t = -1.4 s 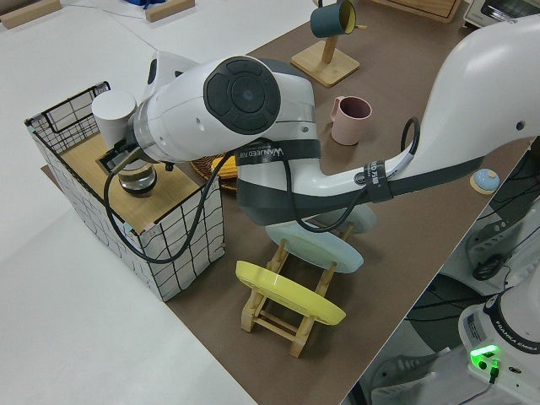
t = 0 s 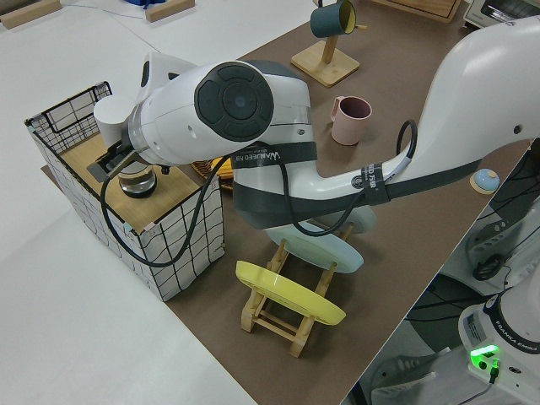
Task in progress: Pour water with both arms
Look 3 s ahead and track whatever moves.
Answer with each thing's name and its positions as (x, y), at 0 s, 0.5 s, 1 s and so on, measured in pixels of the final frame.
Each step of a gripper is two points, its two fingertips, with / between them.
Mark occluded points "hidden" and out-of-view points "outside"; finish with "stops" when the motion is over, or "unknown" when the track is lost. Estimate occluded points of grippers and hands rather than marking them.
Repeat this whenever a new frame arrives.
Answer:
robot's left gripper: (143, 131)/(100, 164) (154, 146)/(112, 182) (179, 133)/(139, 171) (216, 118)/(176, 151) (263, 100)/(224, 127) (306, 65)/(272, 84) (348, 34)/(316, 47)

